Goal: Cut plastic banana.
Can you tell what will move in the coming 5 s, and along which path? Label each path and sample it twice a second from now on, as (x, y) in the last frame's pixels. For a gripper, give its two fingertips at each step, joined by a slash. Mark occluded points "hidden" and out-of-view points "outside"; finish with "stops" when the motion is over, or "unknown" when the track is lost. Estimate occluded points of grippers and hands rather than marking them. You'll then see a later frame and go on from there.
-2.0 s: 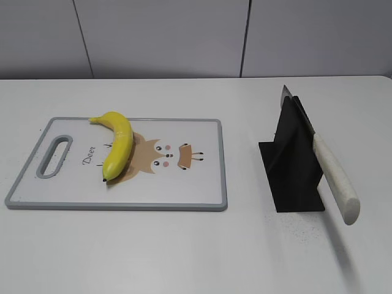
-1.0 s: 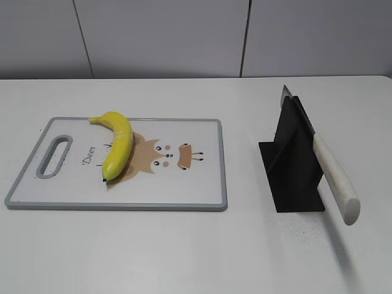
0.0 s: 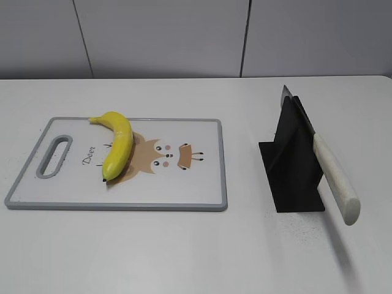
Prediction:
white-handled kitchen knife: (317, 148) (317, 148) (317, 148) (317, 148) (317, 148) (317, 148) (317, 148) (316, 149) (318, 143) (321, 132) (323, 121)
robot's right gripper: outside outside outside outside outside (353, 181)/outside (321, 189)/(359, 186) (321, 201)/(344, 200) (323, 204)/(337, 204) (327, 197)/(341, 198) (333, 163)/(348, 163)

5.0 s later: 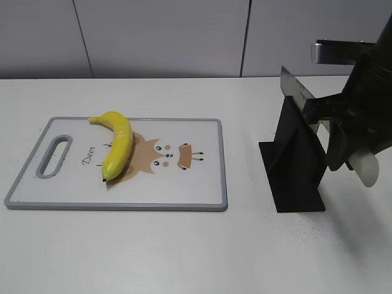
white-handled kitchen knife: (323, 121) (317, 102) (310, 83) (303, 61) (295, 38) (287, 15) (240, 7) (169, 15) (148, 46) (141, 74) (144, 87)
robot's left gripper: outside outside outside outside outside outside outside outside outside/(51, 18) (79, 43)/(78, 69) (94, 80)/(92, 100)
robot's right gripper: (333, 163)/(348, 163) (324, 123)/(339, 123) (325, 114)/(339, 113) (323, 107)/(333, 102) (301, 56)/(308, 49) (261, 17)/(266, 9) (245, 28)/(247, 20) (235, 45)/(235, 36) (213, 73)/(212, 65) (206, 90)/(206, 83) (203, 99)/(202, 91)

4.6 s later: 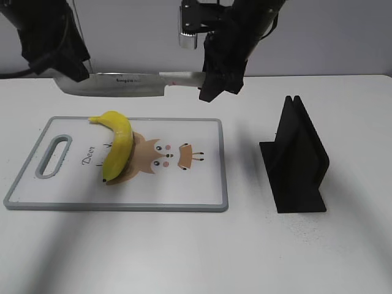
white-handled kitchen knife: (143, 83) (144, 89) (146, 95) (147, 101) (153, 115) (154, 119) (154, 119) (153, 115) (149, 93) (148, 86) (150, 86)
robot's left gripper: (84, 57)/(83, 80) (95, 85)/(93, 100) (97, 95)/(97, 95) (101, 101)/(101, 101) (108, 117)/(108, 117) (112, 122)/(112, 123) (112, 122)/(112, 122) (112, 119)/(112, 120) (101, 87)/(101, 87) (106, 79)/(106, 86) (105, 54)/(110, 80)
robot's right gripper: (205, 98)/(205, 91) (202, 102)/(201, 95) (201, 108)/(201, 101) (200, 111)/(200, 105) (201, 120)/(201, 113) (203, 128)/(203, 121) (203, 128)/(203, 121) (203, 128)/(203, 122) (203, 99)/(203, 92) (205, 97)/(204, 90) (207, 95)/(206, 88)

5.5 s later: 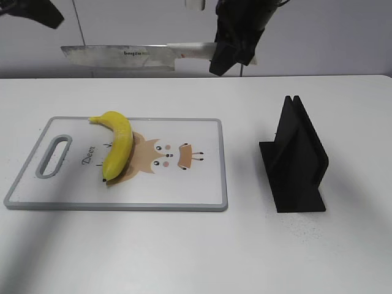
white-handled kitchen knife: (155, 56) (196, 20) (290, 10) (310, 48) (331, 86) (340, 104) (336, 95) (332, 91) (323, 106) (319, 118) (320, 125)
robot's left gripper: outside/(54, 21) outside outside outside outside stops
robot's right gripper: (217, 71)/(217, 64) (237, 45)/(243, 39) (260, 3)/(272, 2) (314, 52)/(328, 51) (345, 113)/(361, 112) (353, 137)/(369, 136) (346, 127)/(362, 127) (341, 122)/(356, 122) (328, 140)/(342, 140) (329, 163)/(343, 163) (326, 165)/(340, 165)

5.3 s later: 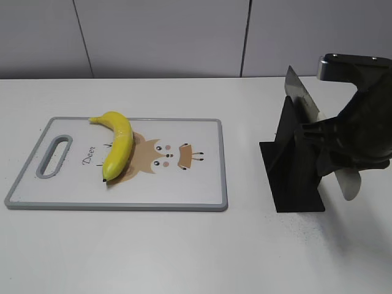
white-handled kitchen knife: (320, 130) (320, 130) (312, 137) stops
robot's right gripper: (327, 167)/(341, 168) (326, 167)/(341, 168) (312, 166)/(353, 167) (319, 143)/(360, 140) outside outside outside outside stops

